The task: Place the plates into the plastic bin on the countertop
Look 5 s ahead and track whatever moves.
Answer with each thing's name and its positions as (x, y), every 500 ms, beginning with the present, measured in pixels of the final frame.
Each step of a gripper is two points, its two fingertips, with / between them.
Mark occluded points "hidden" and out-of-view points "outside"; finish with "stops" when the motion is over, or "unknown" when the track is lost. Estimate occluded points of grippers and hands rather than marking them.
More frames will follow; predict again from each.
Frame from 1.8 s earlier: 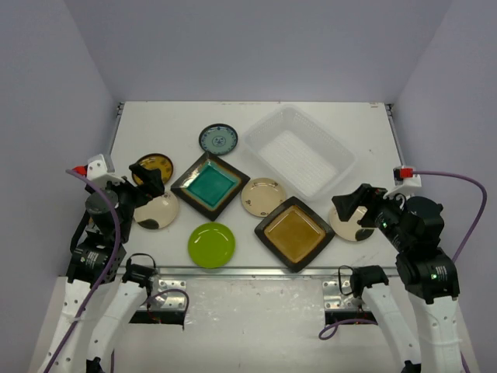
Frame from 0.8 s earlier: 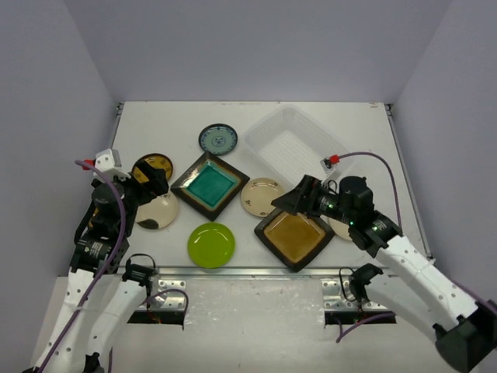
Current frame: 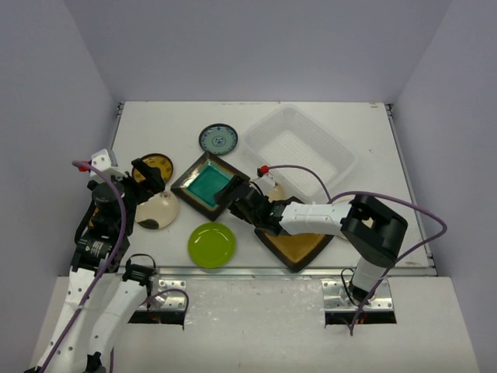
teal square plate: (210, 186) (210, 186) (211, 186) (212, 186) (207, 184) (242, 157) (297, 133) (307, 138) (299, 140) (297, 150) (298, 160)
robot's right gripper: (216, 195)/(236, 208) (213, 198)/(225, 210) (221, 204)/(221, 205) (221, 203)/(221, 203) (221, 203)/(221, 203) (227, 182)/(227, 182) (309, 147)/(309, 147) (311, 156)/(311, 156) (306, 156)/(306, 156) (303, 170)/(303, 170) (297, 152)/(309, 172)

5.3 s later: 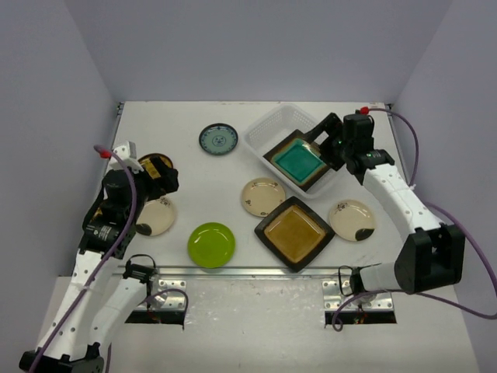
amber square plate: (294, 234) (294, 234) (294, 234) (294, 234) (291, 235) (285, 236) (274, 236) (268, 227) (269, 188) (282, 150) (289, 148)
robot's left gripper: (148, 179)/(176, 173) (235, 215)/(257, 220) (252, 220)/(271, 225) (262, 223)/(268, 225) (266, 228)/(267, 229) (256, 233)/(257, 234) (249, 231)/(249, 231) (240, 223)/(240, 223) (232, 183)/(232, 183) (259, 132)/(259, 132) (267, 138)/(267, 138)
robot's right gripper: (303, 137)/(320, 156) (298, 177)/(318, 180) (295, 210)/(310, 204) (296, 212)/(309, 204) (296, 213)/(310, 204) (297, 212)/(312, 203) (298, 209)/(313, 202) (299, 208)/(314, 201) (312, 185)/(332, 183) (318, 188)/(340, 185) (319, 196)/(340, 191)

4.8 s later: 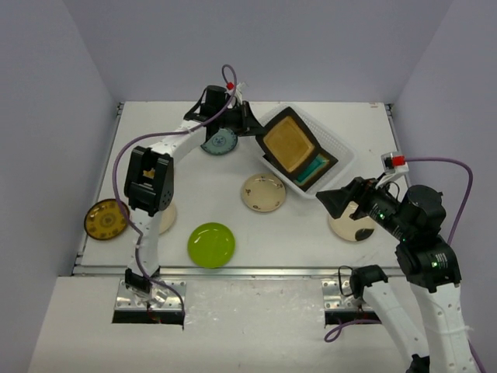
amber square plate: (288, 143) (291, 153) (296, 157) (299, 159) stops
lime green round plate: (211, 245) (211, 245) (211, 245) (211, 245) (211, 245) (207, 246) (224, 205) (301, 165) (310, 161) (298, 157) (298, 157)
robot's left gripper: (266, 131)/(266, 131) (268, 140)/(274, 139) (267, 141)/(286, 141) (243, 92)/(269, 92) (152, 162)/(178, 154) (157, 196)/(184, 191) (159, 195)/(186, 190) (190, 204)/(214, 199) (217, 211)/(239, 206) (235, 194)/(254, 191) (249, 190)/(249, 190)
robot's right gripper: (319, 193)/(340, 189) (318, 198)/(339, 193) (312, 200)/(333, 198) (298, 210)/(316, 212) (241, 240)/(257, 236) (225, 236)/(226, 236) (234, 214)/(234, 214) (336, 155)/(336, 155) (326, 150)/(335, 159) (325, 151)/(344, 162) (319, 165)/(337, 172)

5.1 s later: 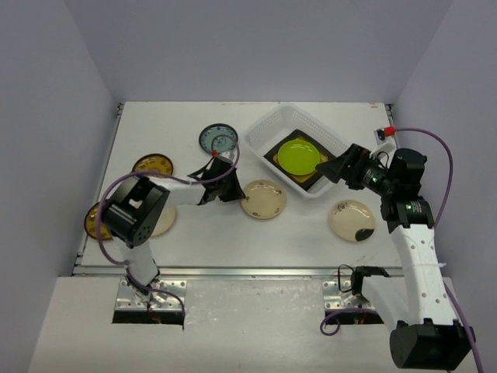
beige plate with small motifs: (262, 199) (269, 171) (288, 138) (296, 157) stops
cream plate with dark patch: (352, 221) (352, 221) (352, 221) (352, 221) (352, 221) (352, 221) (352, 221) (352, 221) (353, 220) (352, 206) (347, 180)
robot's left gripper: (243, 195)/(243, 195) (232, 159)/(232, 159) (272, 131)/(272, 131) (274, 140)/(293, 140) (219, 148)/(246, 147) (186, 185)/(214, 186) (188, 193)/(215, 197) stops
robot's right gripper: (318, 166)/(335, 171) (330, 171)/(349, 179) (342, 178)/(365, 188) (341, 179)/(364, 189) (344, 195)/(370, 206) (321, 228)/(346, 220) (321, 227)/(337, 220) (327, 223)/(336, 219) (331, 222)/(332, 222) (334, 215)/(334, 215) (337, 188)/(337, 188)

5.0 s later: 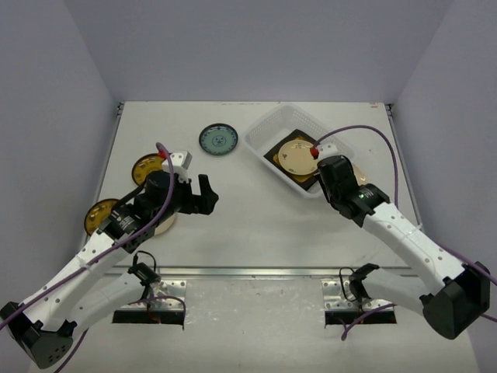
cream plate with dark patch: (346, 179) (299, 146) (297, 154) stops
blue patterned plate: (218, 139) (218, 139) (218, 139) (218, 139) (219, 139) (220, 138) (225, 138) (259, 136) (290, 138) (295, 157) (299, 157)
robot's left gripper: (189, 191)/(215, 197) (183, 191)/(211, 194) (182, 190)/(210, 193) (183, 183)/(205, 171) (194, 151)/(212, 138) (199, 144)/(204, 141) (200, 145)/(200, 145) (188, 106)/(188, 106) (270, 137)/(270, 137) (273, 137)/(290, 135) (187, 118)/(215, 110)
robot's right gripper: (335, 186)/(335, 186) (288, 152)/(288, 152) (278, 163)/(294, 143) (292, 151)/(321, 140) (294, 211)/(313, 199) (295, 219)/(312, 206) (298, 221)/(315, 208) (307, 214)/(327, 205) (319, 210)/(341, 205) (319, 211)/(341, 206) (272, 216)/(289, 211)

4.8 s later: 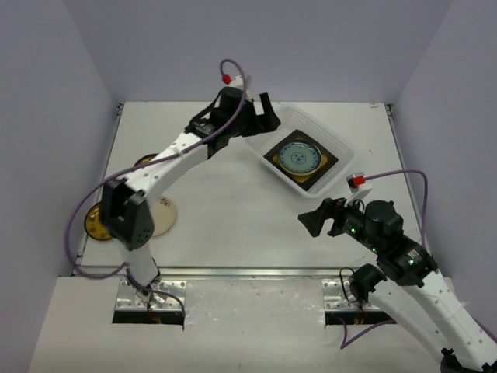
cream plate with dark patch: (153, 215) (153, 215) (153, 215) (153, 215) (177, 212) (295, 154) (308, 155) (303, 155) stops
robot's left gripper: (251, 124)/(276, 121) (130, 158)/(156, 146) (120, 193)/(150, 181) (117, 195)/(146, 183) (117, 195)/(146, 183) (124, 192)/(154, 182) (132, 190)/(162, 182) (138, 188)/(169, 181) (137, 188)/(167, 181) (133, 189)/(164, 180) (128, 190)/(158, 182)
robot's right gripper: (300, 216)/(321, 210) (212, 219)/(228, 214) (167, 205)/(180, 207) (172, 210)/(173, 210) (197, 208)/(197, 208) (320, 147)/(320, 147) (319, 153)/(328, 162) (287, 144)/(308, 149) (229, 164)/(249, 162) (176, 188)/(195, 190) (163, 175)/(171, 178)

